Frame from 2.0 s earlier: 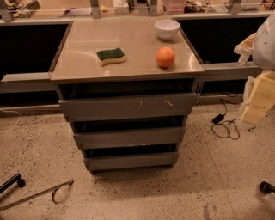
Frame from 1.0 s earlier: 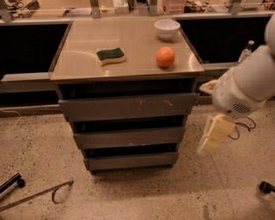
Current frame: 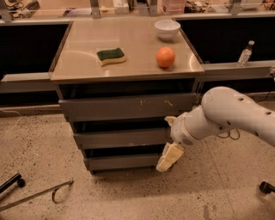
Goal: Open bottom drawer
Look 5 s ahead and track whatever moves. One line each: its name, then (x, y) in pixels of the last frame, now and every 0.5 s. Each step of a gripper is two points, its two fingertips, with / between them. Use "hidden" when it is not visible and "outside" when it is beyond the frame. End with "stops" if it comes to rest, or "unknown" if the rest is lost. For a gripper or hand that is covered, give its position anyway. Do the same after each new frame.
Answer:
white gripper with yellow fingers: (165, 119)/(159, 170) (164, 123)/(157, 174) (161, 138)/(153, 186) (159, 149)/(149, 191) (158, 153)/(147, 193) (157, 155)/(146, 194) (153, 154)/(143, 192) (152, 155)/(142, 190) (154, 156)/(144, 189) (153, 155)/(142, 188) (150, 151)/(139, 183)

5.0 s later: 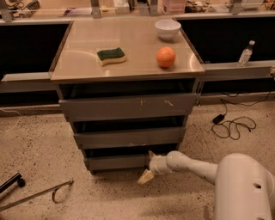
white gripper with yellow fingers: (150, 151)/(139, 183) (148, 151)/(137, 181) (146, 150)/(136, 179) (147, 150)/(136, 179) (148, 151)/(137, 180) (150, 158)/(141, 187) (148, 168)/(139, 197) (146, 160)/(137, 190) (144, 149)/(135, 180) (144, 148)/(134, 176) (144, 149)/(134, 176)

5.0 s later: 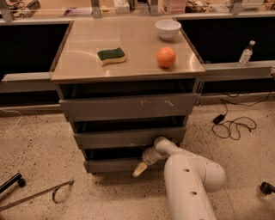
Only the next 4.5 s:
gray drawer: (131, 156) (131, 156) (131, 158) (131, 165) (131, 167) (131, 170) (132, 177) (132, 179) (132, 181) (132, 183)
white gripper with yellow fingers: (144, 149)/(134, 176) (144, 150)/(134, 176) (144, 151)/(135, 178) (145, 155)/(135, 181) (145, 159)/(134, 186) (145, 167)/(134, 195) (145, 179)/(133, 208) (145, 183)/(133, 212) (145, 188)/(132, 217) (145, 192)/(132, 218)

